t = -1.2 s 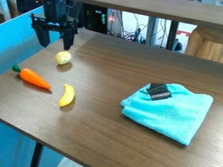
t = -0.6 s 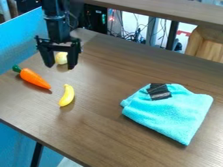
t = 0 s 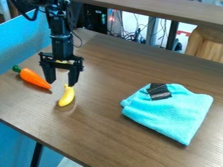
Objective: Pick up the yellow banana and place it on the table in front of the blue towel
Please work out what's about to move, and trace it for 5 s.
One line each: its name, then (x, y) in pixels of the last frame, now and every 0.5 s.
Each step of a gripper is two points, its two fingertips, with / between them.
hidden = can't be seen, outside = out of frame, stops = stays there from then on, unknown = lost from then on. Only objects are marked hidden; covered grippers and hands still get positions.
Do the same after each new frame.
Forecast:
yellow banana: (67, 96) (67, 96) (67, 96) (64, 91) (81, 67) (103, 95) (124, 123) (146, 152) (151, 157) stops
black robot gripper: (51, 83)/(71, 86) (53, 91)/(73, 94) (56, 98)/(75, 101) (60, 93)/(72, 96) (79, 70)/(90, 73) (100, 98)/(111, 102) (121, 125)/(132, 132) (142, 153)/(153, 161) (132, 141)/(145, 150) (113, 119)/(130, 129) (95, 97)/(115, 108)

